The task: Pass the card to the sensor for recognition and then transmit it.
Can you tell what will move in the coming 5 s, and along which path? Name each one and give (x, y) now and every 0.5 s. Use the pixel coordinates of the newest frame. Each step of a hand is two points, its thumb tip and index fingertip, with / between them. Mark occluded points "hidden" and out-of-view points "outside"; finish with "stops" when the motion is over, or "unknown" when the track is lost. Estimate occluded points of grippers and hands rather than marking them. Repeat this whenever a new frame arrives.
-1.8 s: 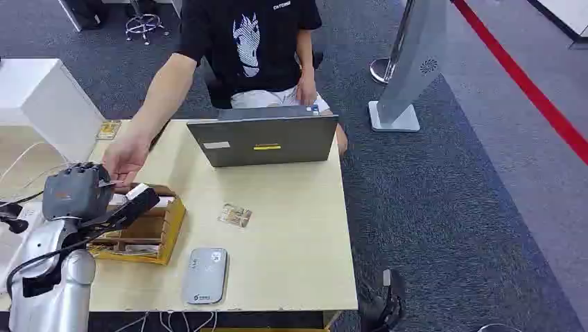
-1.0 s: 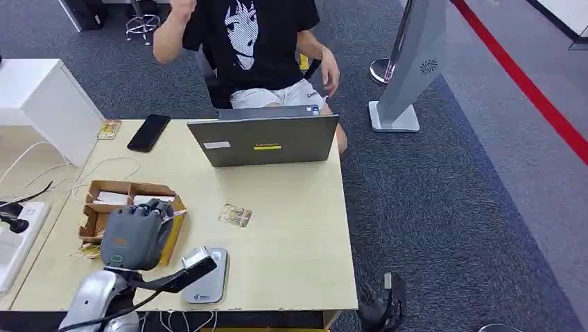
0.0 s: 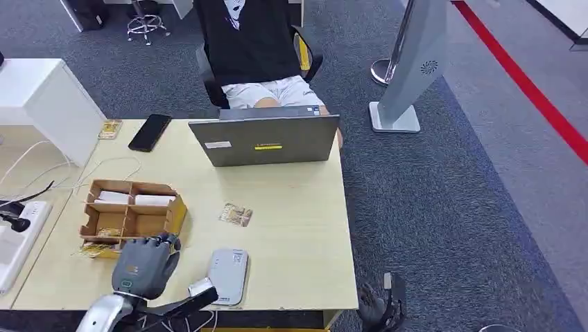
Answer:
white ID card: (174, 251) (156, 219) (134, 191) (106, 178) (102, 163) (135, 149) (188, 142) (189, 141) (189, 141) (189, 141) (183, 142)
gold SIM card: (98, 249) hidden hidden (98, 249) (94, 250) (92, 251) (92, 251) hidden hidden (94, 249) (95, 230)
black smartphone: (149, 133) (149, 133) (148, 133) (146, 133) (143, 134) (141, 135) (143, 133) (147, 130) (153, 127) (168, 118) (178, 122)
left robot hand: (175, 254)/(176, 244) (155, 223)/(153, 213) (131, 196)/(129, 186) (101, 187)/(102, 172) (94, 191)/(92, 160) (94, 202)/(89, 154) (102, 245)/(105, 187) (104, 293)/(123, 235) (108, 278)/(123, 222) (119, 270)/(132, 216) (117, 250)/(127, 207)
human hand on the left: outside outside (162, 154)/(143, 160) (152, 182)/(112, 178) (146, 160)/(112, 160) (162, 136)/(139, 145) (180, 124)/(161, 135) (164, 127)/(135, 130) (169, 118)/(149, 121) (180, 110)/(166, 116) (188, 111)/(174, 120)
human hand on the right: outside outside (343, 33)/(338, 44) (333, 79)/(338, 86) (326, 82)/(332, 88) (320, 82)/(324, 89) (309, 78)/(311, 87) (300, 73)/(304, 84) stops

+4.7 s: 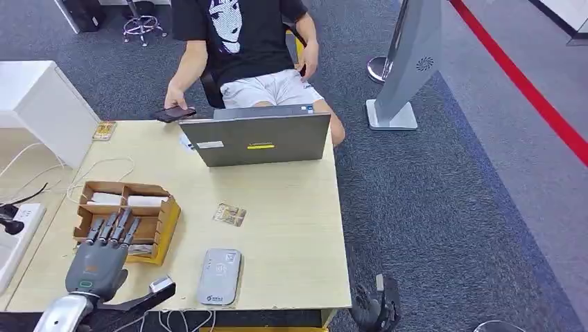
white ID card: (189, 141) (178, 142) (167, 143) (161, 144) (159, 144) (161, 143) (165, 142) stops
gold SIM card: (94, 249) (96, 218) (99, 186) (98, 166) (102, 147) (109, 129) stops
black smartphone: (175, 114) (180, 127) (185, 140) (186, 146) (184, 146) (185, 145) (189, 144) stops
left robot hand: (124, 272)/(138, 219) (112, 235)/(120, 199) (100, 198)/(102, 179) (91, 177)/(92, 164) (87, 184)/(82, 152) (85, 203)/(72, 146) outside outside outside outside outside
right robot hand: (355, 304)/(357, 285) (354, 302)/(357, 284) (353, 301)/(356, 283) (351, 300)/(354, 282) (351, 301)/(354, 281) (355, 308)/(358, 289) (361, 322)/(367, 304) (365, 330)/(372, 312) outside outside outside
human hand on the left: (186, 108)/(171, 116) (190, 113)/(175, 123) (195, 118)/(180, 130) (142, 135)/(137, 147) (97, 137)/(98, 147) (114, 119)/(105, 127) (115, 119)/(105, 132) (117, 122)/(108, 138) (122, 121)/(110, 138) stops
human hand on the right: (300, 71)/(303, 81) (300, 77)/(303, 86) (300, 83)/(303, 92) (303, 84)/(305, 94) (304, 84)/(307, 93) (305, 84)/(308, 94) (308, 84)/(312, 94) stops

